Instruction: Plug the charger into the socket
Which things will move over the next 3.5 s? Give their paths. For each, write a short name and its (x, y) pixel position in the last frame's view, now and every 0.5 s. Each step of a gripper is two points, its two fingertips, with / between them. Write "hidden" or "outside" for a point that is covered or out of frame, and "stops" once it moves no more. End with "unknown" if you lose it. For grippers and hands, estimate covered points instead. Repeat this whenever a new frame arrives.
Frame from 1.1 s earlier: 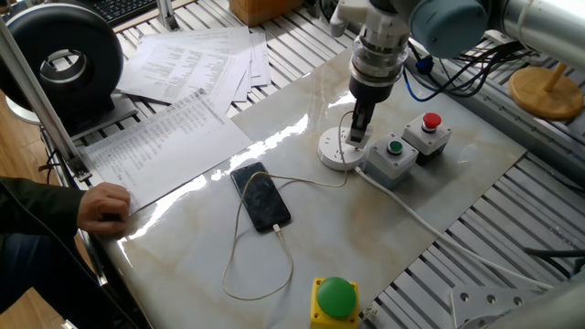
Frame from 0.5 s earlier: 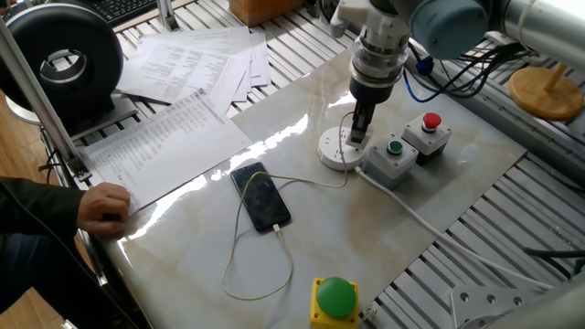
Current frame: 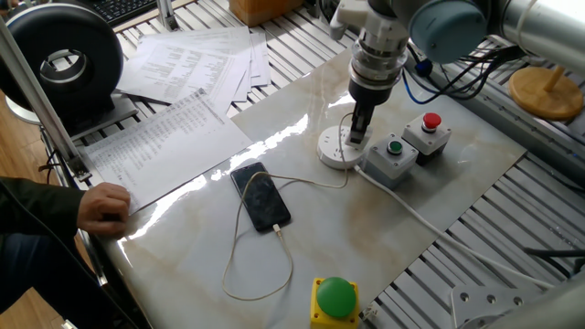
gripper: (355, 136)/(355, 136) (351, 137)/(351, 137) (348, 137)/(349, 136) (346, 138)/(346, 137) (348, 139)/(351, 121) (348, 132)/(349, 108) (378, 116)/(378, 112) (395, 101)/(395, 101)

